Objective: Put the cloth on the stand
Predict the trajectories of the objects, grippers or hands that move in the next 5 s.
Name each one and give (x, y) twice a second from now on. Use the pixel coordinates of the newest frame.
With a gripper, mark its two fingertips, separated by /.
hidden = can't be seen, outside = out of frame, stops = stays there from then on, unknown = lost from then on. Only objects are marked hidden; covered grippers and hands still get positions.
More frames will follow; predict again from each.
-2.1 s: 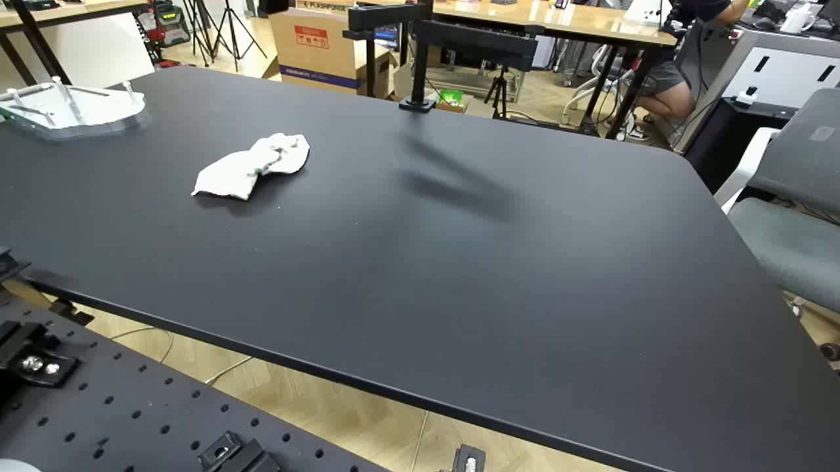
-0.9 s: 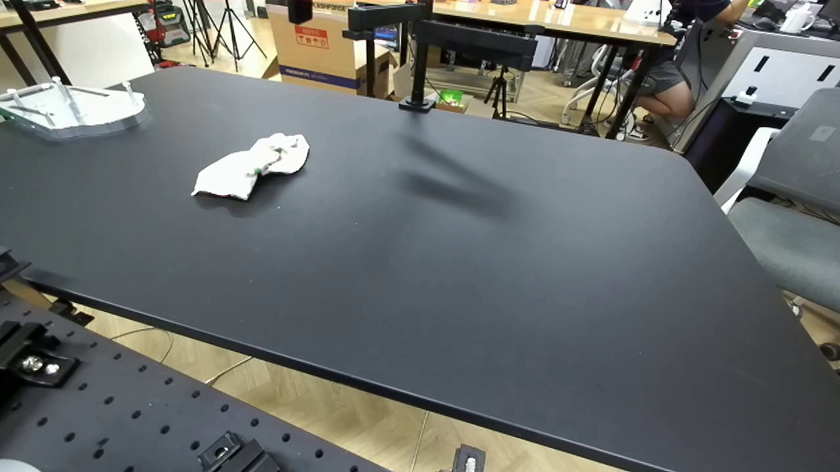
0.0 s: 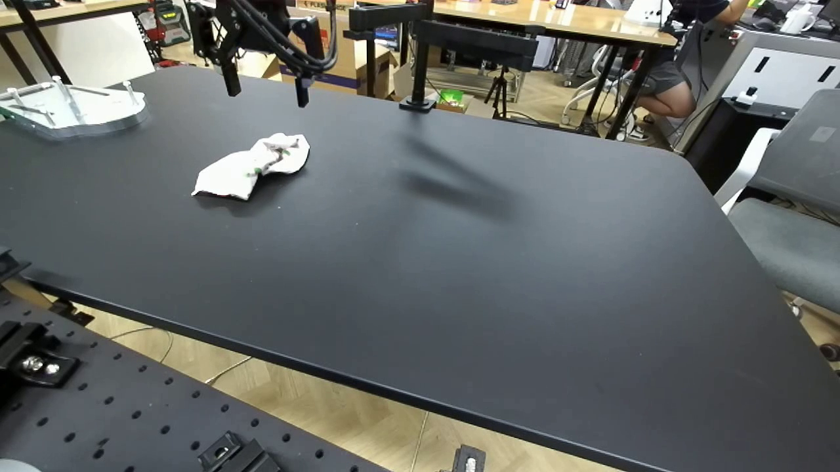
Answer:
gripper: (301, 105)/(238, 95) (305, 110)/(243, 102) (306, 130)/(257, 122) (258, 144)/(219, 128) (255, 150)/(218, 133) (261, 147)/(241, 137) (258, 137)/(257, 136) (255, 142)/(243, 136) (266, 151)/(235, 135) (277, 168)/(240, 148) (267, 182)/(247, 172)

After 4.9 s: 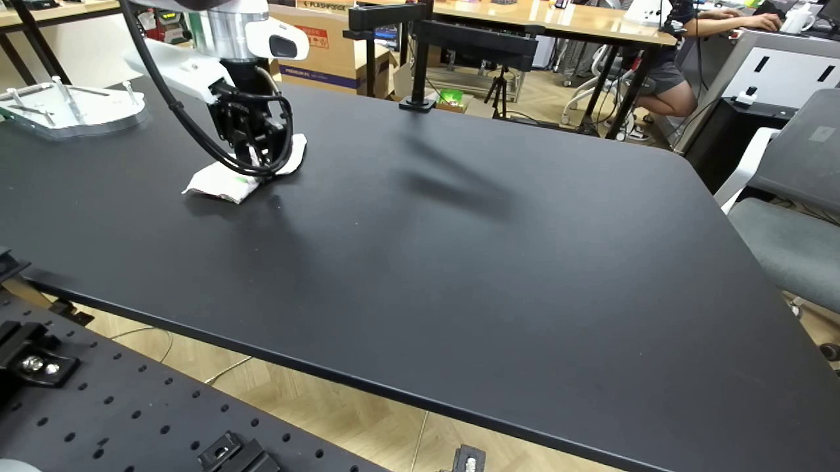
white patterned cloth: (245, 168) (248, 167) (259, 157) (268, 109) (292, 77) (320, 48) (345, 22) (356, 11) (368, 2) (384, 14) (373, 40)
gripper: (269, 181)/(246, 169) (256, 176)/(253, 174) (261, 136)/(259, 136) (265, 67)/(263, 67) outside outside outside outside outside outside outside

